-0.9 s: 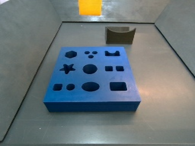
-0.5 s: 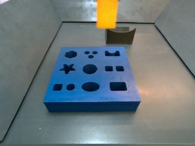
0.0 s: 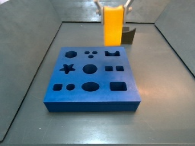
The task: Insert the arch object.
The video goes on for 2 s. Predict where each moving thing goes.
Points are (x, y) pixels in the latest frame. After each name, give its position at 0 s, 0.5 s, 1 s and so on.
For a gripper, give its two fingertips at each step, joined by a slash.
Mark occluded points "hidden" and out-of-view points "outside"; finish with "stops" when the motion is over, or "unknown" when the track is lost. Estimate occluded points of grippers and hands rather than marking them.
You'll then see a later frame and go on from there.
yellow arch block: (113, 26) (110, 33) (111, 38) (112, 43) (113, 48)
robot gripper: (103, 24)/(124, 24) (101, 31)/(121, 31) (102, 38)/(121, 38) (103, 45)/(121, 44) (105, 52)/(121, 51)

